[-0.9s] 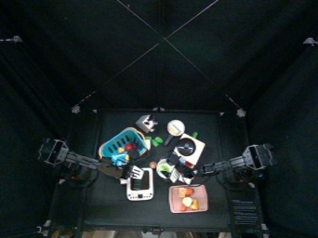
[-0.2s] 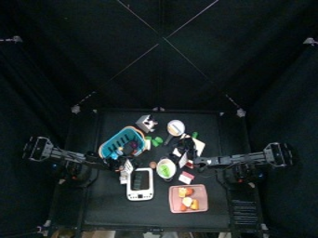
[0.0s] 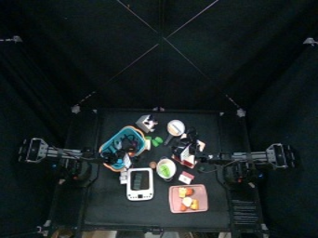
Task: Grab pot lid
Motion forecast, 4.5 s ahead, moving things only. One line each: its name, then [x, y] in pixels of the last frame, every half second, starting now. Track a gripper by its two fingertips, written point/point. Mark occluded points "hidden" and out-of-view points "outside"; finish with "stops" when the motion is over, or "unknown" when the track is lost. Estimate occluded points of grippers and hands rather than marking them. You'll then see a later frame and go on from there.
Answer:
robot's left gripper: [139, 153]/[143, 162] [140, 143]/[143, 153] [134, 142]/[136, 152] [132, 143]/[134, 153] stops
robot's right gripper: [169, 150]/[176, 143] [171, 144]/[179, 139] [178, 148]/[188, 144] [182, 146]/[192, 143] stops

